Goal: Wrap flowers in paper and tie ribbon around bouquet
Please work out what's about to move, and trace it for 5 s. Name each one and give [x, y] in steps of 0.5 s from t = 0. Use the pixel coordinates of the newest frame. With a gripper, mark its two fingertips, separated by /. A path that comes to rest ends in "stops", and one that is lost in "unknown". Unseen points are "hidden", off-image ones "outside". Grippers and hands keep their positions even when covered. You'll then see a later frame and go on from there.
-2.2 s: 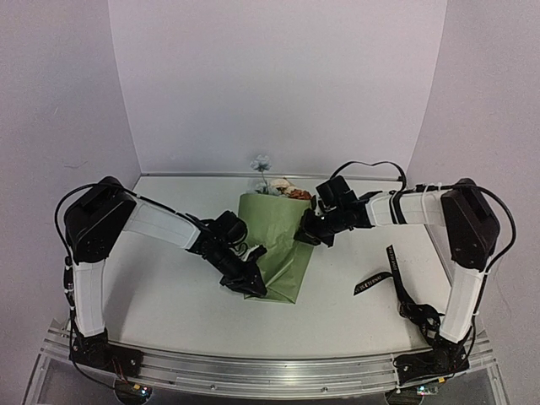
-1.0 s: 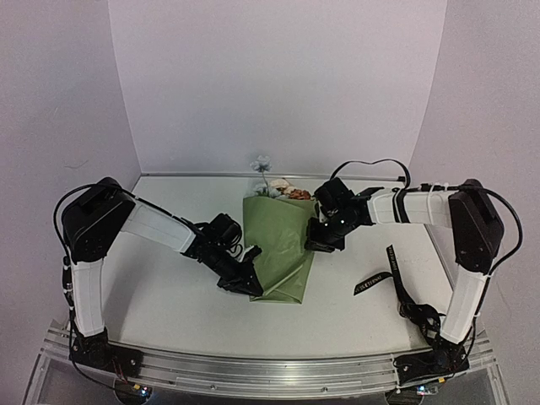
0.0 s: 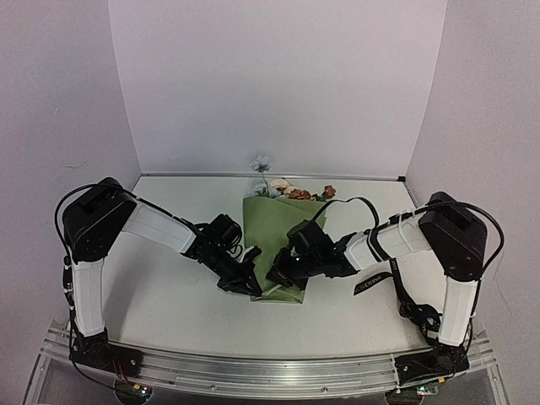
right gripper: [267, 277]/[271, 280] [272, 283]/[276, 287] [286, 276]/[290, 280] [292, 274]/[296, 278] [294, 275]/[299, 279] [286, 275]/[291, 279] [275, 285]/[280, 288] [282, 287]/[287, 291] [286, 288]/[291, 291] [280, 288]/[285, 290] [279, 288]/[284, 290]

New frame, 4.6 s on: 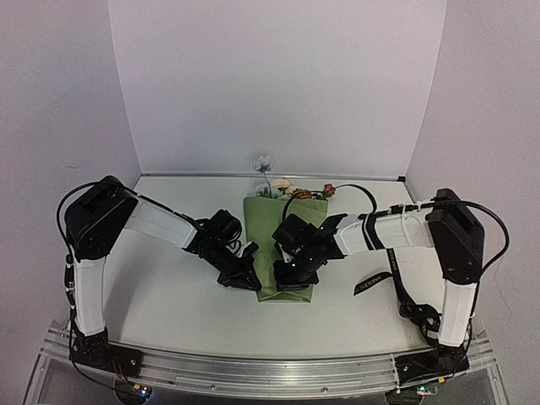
bouquet in green paper: [284, 236] [286, 236] [287, 236] [293, 237] [301, 241] [305, 246] stops
left gripper: [262, 288]/[258, 290] [262, 283]/[258, 287] [262, 279]/[258, 283] [262, 270]/[257, 274] [268, 268]/[264, 272] [288, 283]/[282, 288] [287, 265]/[281, 273] [281, 247]/[275, 255] [271, 226]/[266, 235] [262, 206]/[257, 215] [254, 204]/[247, 215]
right gripper: [278, 288]/[283, 290] [279, 288]/[285, 290] [281, 288]/[287, 290] [284, 290]/[290, 291] [291, 294]/[297, 295] [305, 300]/[310, 300] [305, 300]/[310, 300] [305, 301]/[311, 301] [305, 301]/[311, 302] [305, 302]/[311, 303] [308, 289]/[324, 293]

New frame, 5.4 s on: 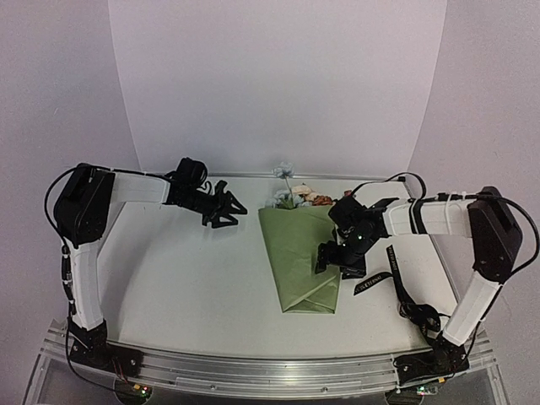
bouquet in green paper: [304, 246] [297, 234] stops
left gripper: [247, 212]/[238, 223] [247, 227]/[237, 237] [246, 230]/[235, 240] [249, 226]/[237, 234] [254, 222]/[239, 228] [264, 227]/[249, 232] [274, 232]/[260, 236] [283, 236]/[269, 240] stops
right gripper: [316, 272]/[343, 278] [310, 262]/[325, 269] [316, 254]/[339, 262] [347, 260]/[366, 271] [382, 268]/[398, 282] [386, 269]/[400, 280] [387, 269]/[399, 278] [389, 270]/[399, 275] stops

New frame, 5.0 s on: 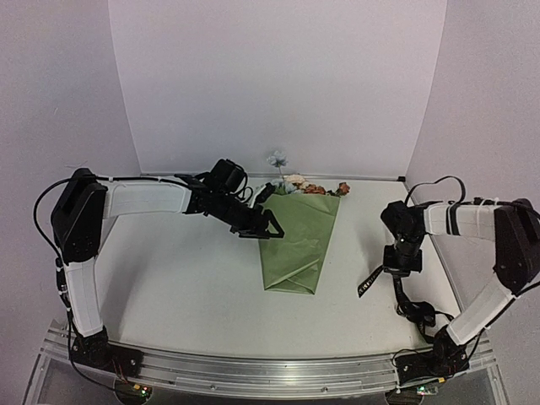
black printed ribbon: [402, 298] [375, 283] [358, 280] [356, 280] [355, 279] [355, 280] [356, 281] [356, 281] [354, 280] [348, 278] [331, 274]
left gripper: [283, 235]/[269, 238] [296, 234]/[283, 236] [311, 233]/[299, 236] [314, 233]/[303, 236] [316, 232]/[305, 236] [311, 240]/[305, 247] [306, 238]/[309, 248] [306, 239]/[308, 252] [315, 238]/[315, 246] [305, 230]/[303, 235] [261, 216]/[260, 222]
right gripper: [391, 273]/[397, 274] [357, 241]/[360, 248] [333, 236]/[335, 244] [330, 237]/[332, 244] [328, 238]/[330, 245] [327, 240]/[330, 247] [326, 245]/[328, 251] [326, 245]/[329, 250] [324, 244]/[327, 250] [334, 245]/[340, 251] [357, 255]/[373, 260]

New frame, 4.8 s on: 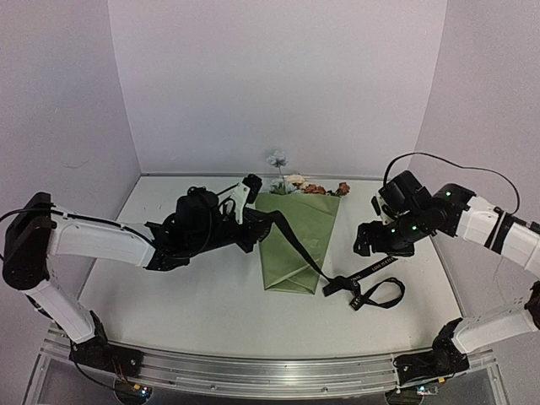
black printed ribbon: [336, 275] [322, 273] [318, 276] [309, 269] [321, 237] [315, 231] [283, 259] [271, 270] [271, 270] [271, 272] [274, 278]
left gripper: [273, 216]/[271, 221] [239, 217]/[237, 223] [232, 218]/[231, 223] [206, 197]/[205, 202] [210, 171]/[209, 177] [190, 172]/[189, 178] [139, 205]/[137, 210] [121, 218]/[118, 222] [121, 218]/[119, 222] [114, 217]/[112, 220] [108, 219]/[106, 223]
right gripper: [355, 250]/[368, 255] [362, 265]/[384, 269] [364, 273]/[388, 280] [375, 277]/[382, 280] [410, 216]/[415, 219] [415, 196]/[423, 199] [380, 233]/[394, 236] [356, 250]/[377, 252] [358, 254]/[365, 256] [384, 242]/[389, 243] [427, 247]/[432, 248]

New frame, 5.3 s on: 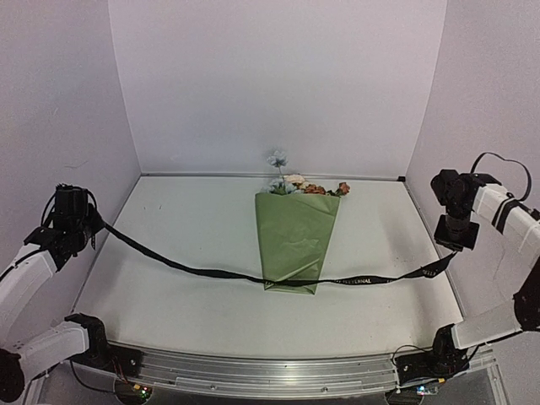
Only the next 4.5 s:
black printed ribbon: [275, 281] [281, 283] [278, 283] [278, 283] [278, 283] [278, 283] [278, 290] [277, 301] stops
left gripper: [104, 221]/[102, 225] [112, 239]/[110, 243] [116, 189]/[127, 210] [202, 202]/[181, 219] [244, 218]/[227, 232] [261, 250]/[243, 260] [264, 265]/[244, 274] [261, 270]/[240, 278] [263, 249]/[245, 259] [269, 244]/[253, 253]
right gripper: [453, 250]/[458, 251] [436, 256]/[465, 267] [401, 243]/[430, 260] [334, 235]/[360, 251] [313, 241]/[335, 256] [311, 249]/[335, 266] [311, 258]/[335, 275] [311, 266]/[334, 283] [307, 250]/[328, 268] [308, 252]/[320, 261]

